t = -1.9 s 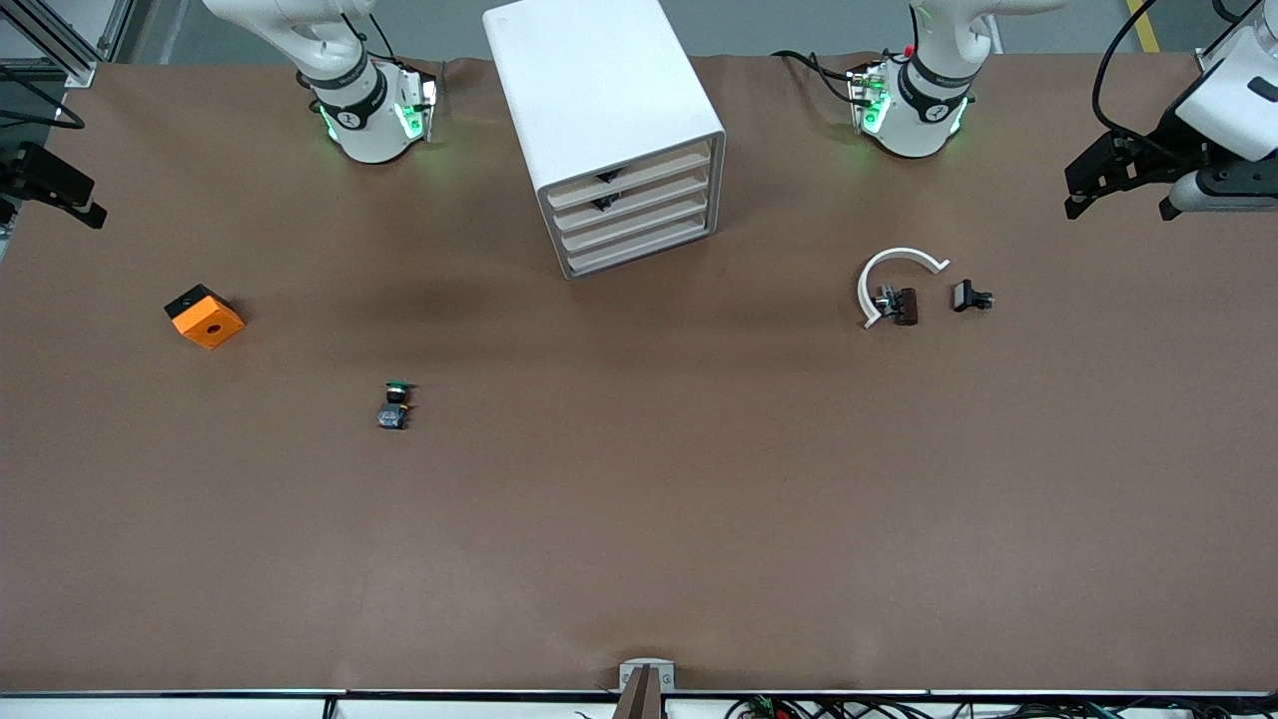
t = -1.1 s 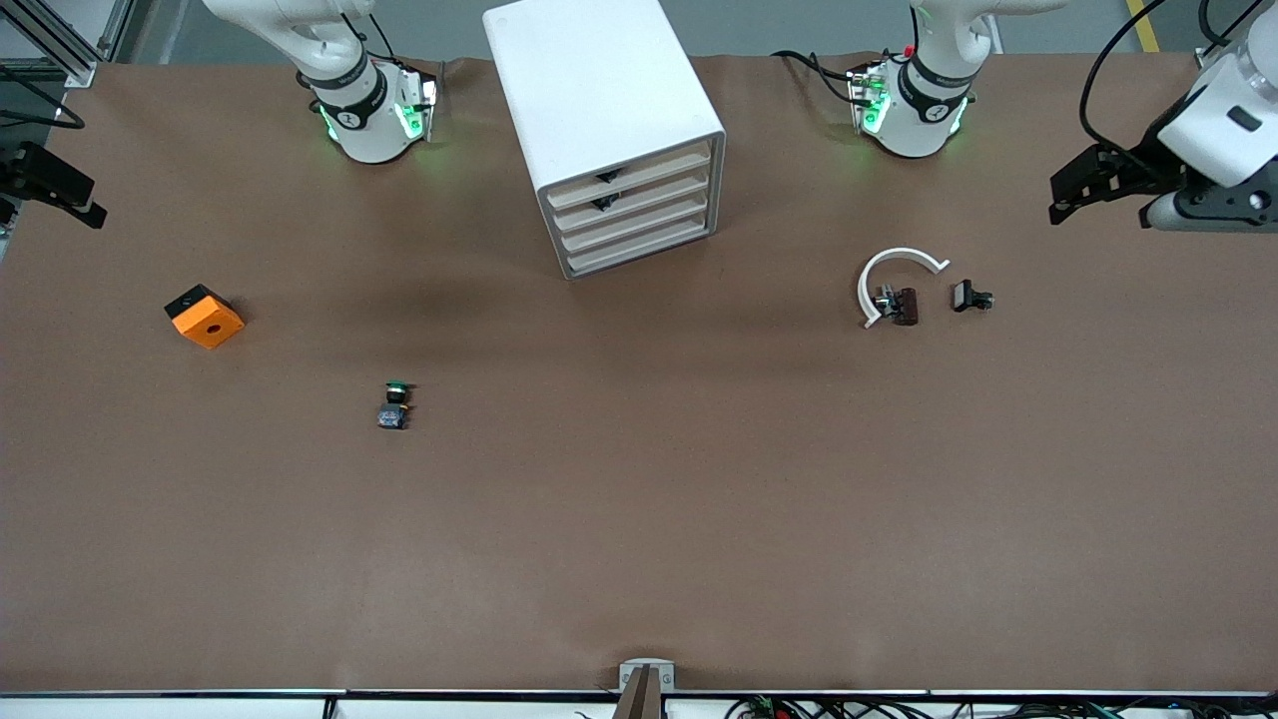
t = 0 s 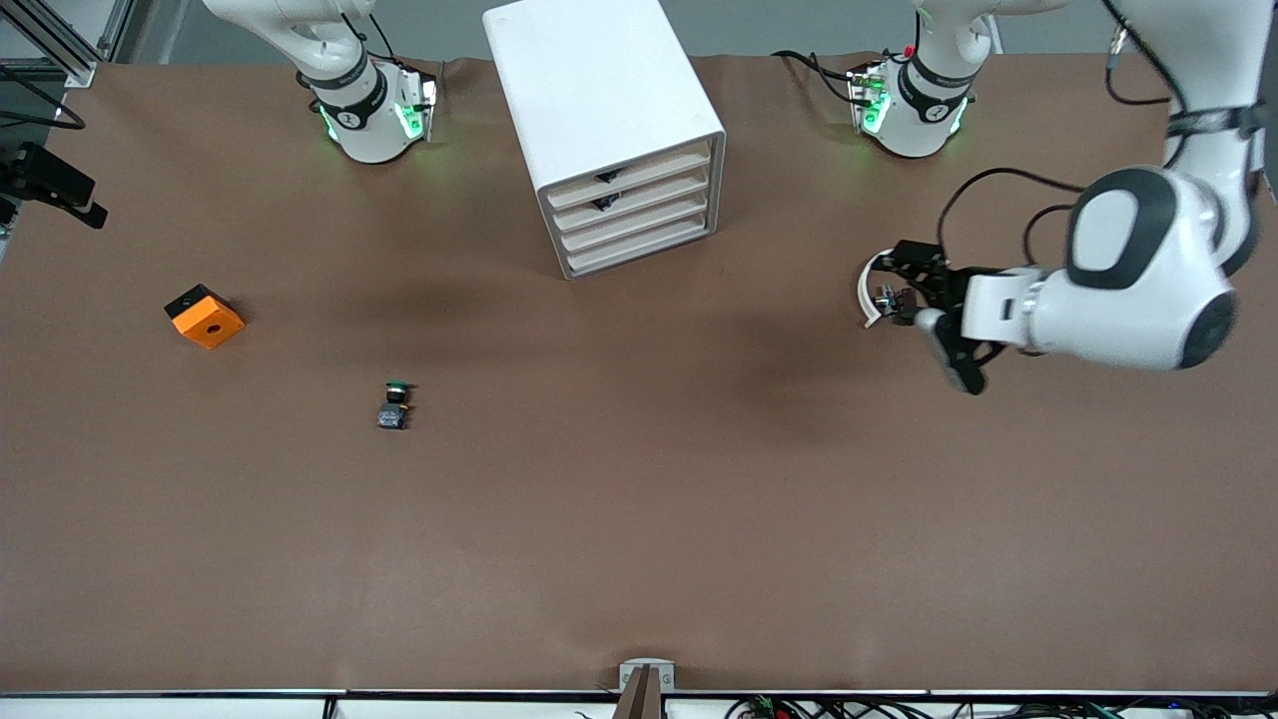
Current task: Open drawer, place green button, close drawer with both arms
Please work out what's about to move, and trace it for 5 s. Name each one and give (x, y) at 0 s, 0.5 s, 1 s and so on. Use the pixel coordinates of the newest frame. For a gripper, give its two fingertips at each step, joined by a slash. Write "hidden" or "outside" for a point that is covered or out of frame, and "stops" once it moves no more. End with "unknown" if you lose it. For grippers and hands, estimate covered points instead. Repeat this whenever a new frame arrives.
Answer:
robot's left gripper: (875, 264)/(903, 310) (791, 260)/(809, 300) (716, 279)/(747, 307) (673, 311)/(720, 301) (715, 319)/(750, 278) (734, 280)/(753, 235) (707, 281)/(714, 239) (699, 276)/(700, 241) (681, 241)/(682, 216) (672, 208)/(672, 187) (672, 199)/(672, 196)
robot's right gripper: (13, 216)/(100, 221) (10, 216)/(98, 219) (2, 215)/(90, 218) (48, 253)/(130, 256) (93, 302)/(168, 304) (160, 338)/(222, 342) (221, 361)/(278, 370) (247, 371)/(300, 382) (269, 394)/(320, 405) (320, 393)/(370, 400) (347, 394)/(396, 403)

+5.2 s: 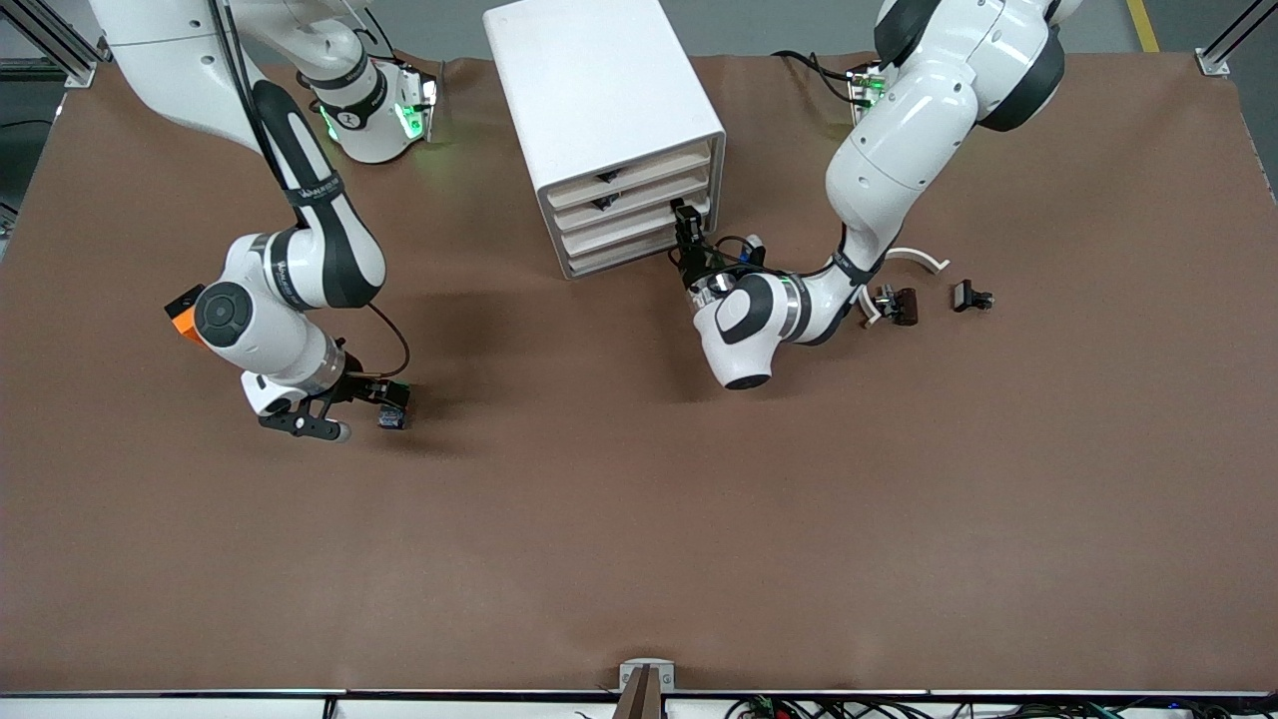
green push button: (395, 405) (395, 405) (395, 405) (395, 405) (405, 400) (455, 375) (556, 331) (635, 297) stops
white drawer: (623, 196) (627, 204) (637, 226) (649, 254) stops
robot's left gripper: (674, 201)/(674, 199) (680, 216)/(680, 213) (693, 241)/(693, 239) (704, 270)/(704, 265) (708, 276)/(708, 268) (711, 292)/(712, 261) (712, 306)/(718, 269) (720, 313)/(744, 269) (732, 346)/(771, 307) (720, 394)/(759, 356) (695, 374)/(741, 348)
robot's right gripper: (352, 397)/(401, 405) (360, 408)/(408, 417) (369, 417)/(416, 425) (375, 415)/(415, 422) (386, 413)/(407, 417) (443, 382)/(465, 391) (547, 342)/(567, 355) (623, 296)/(641, 310) (623, 288)/(647, 305) (606, 267)/(650, 300) (498, 303)/(555, 330)

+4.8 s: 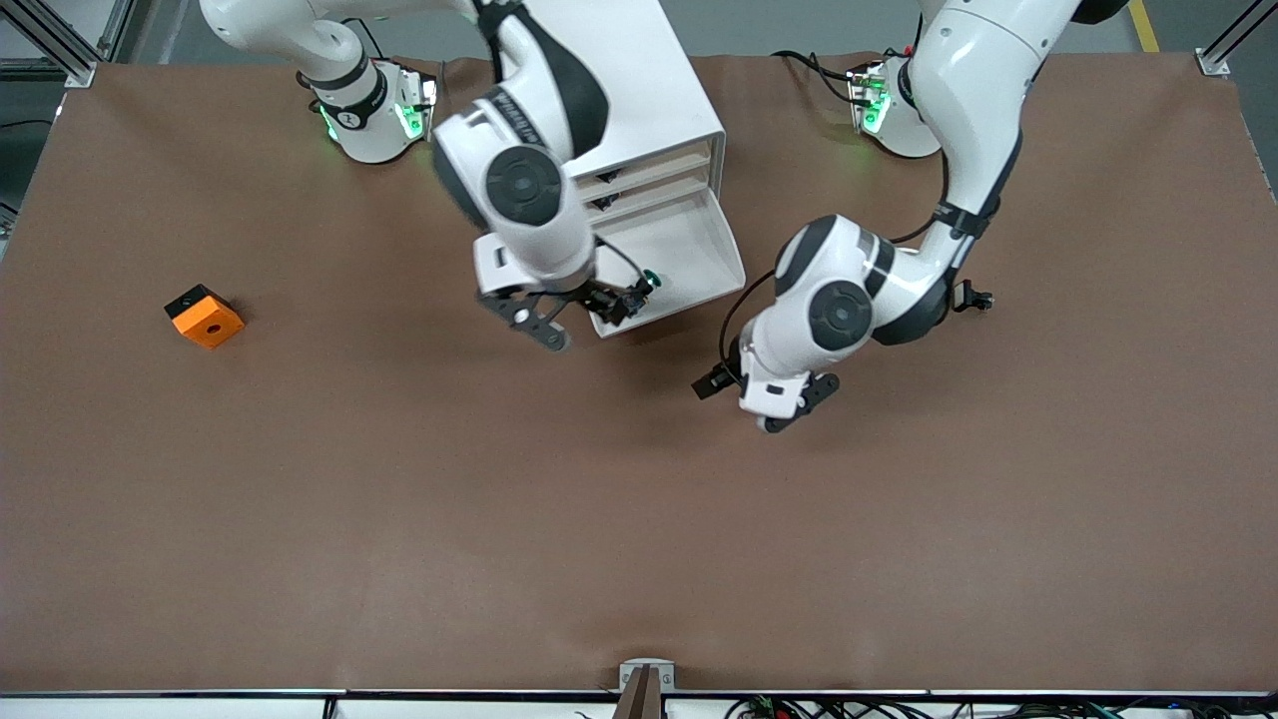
white drawer: (651, 258) (651, 258) (651, 258) (650, 256) (642, 243) (636, 227) (629, 211) (624, 197) stops
robot's left gripper: (702, 383)/(746, 354) (682, 363)/(732, 344) (660, 356)/(711, 340) (653, 338)/(703, 325) (636, 316)/(684, 302) (620, 285)/(667, 268) (623, 267)/(669, 247) (611, 251)/(655, 228) (610, 250)/(654, 227) (634, 308)/(677, 282) (722, 367)/(768, 338)
robot's right gripper: (553, 284)/(604, 316) (359, 329)/(424, 348) (194, 302)/(267, 310) (86, 287)/(160, 287) (84, 291)/(160, 290) outside/(87, 242) outside/(85, 222) (12, 218)/(98, 215) (30, 200)/(111, 197) (31, 201)/(112, 198) (15, 200)/(101, 199)

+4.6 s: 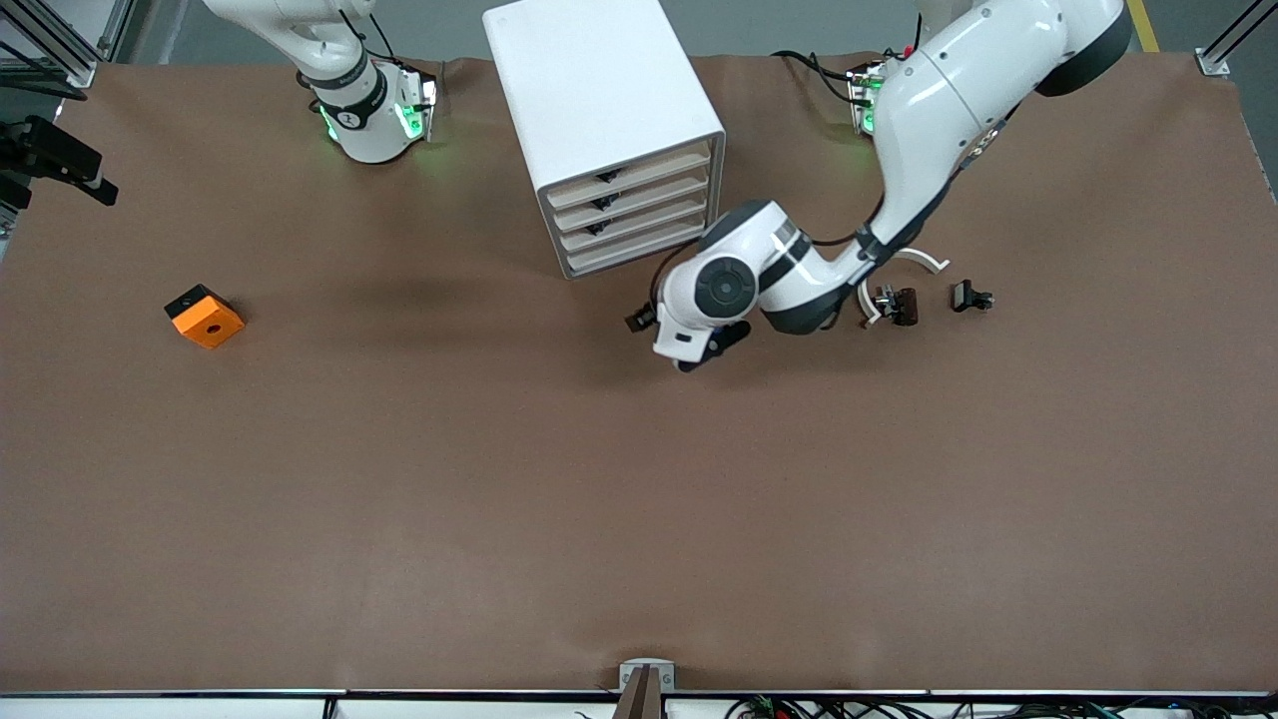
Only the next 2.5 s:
robot's left gripper: (641, 316)/(684, 289) (732, 370)/(779, 342) (850, 400)/(907, 383) (936, 361)/(1005, 363) (1021, 293)/(1096, 299) (1072, 228)/(1158, 230)

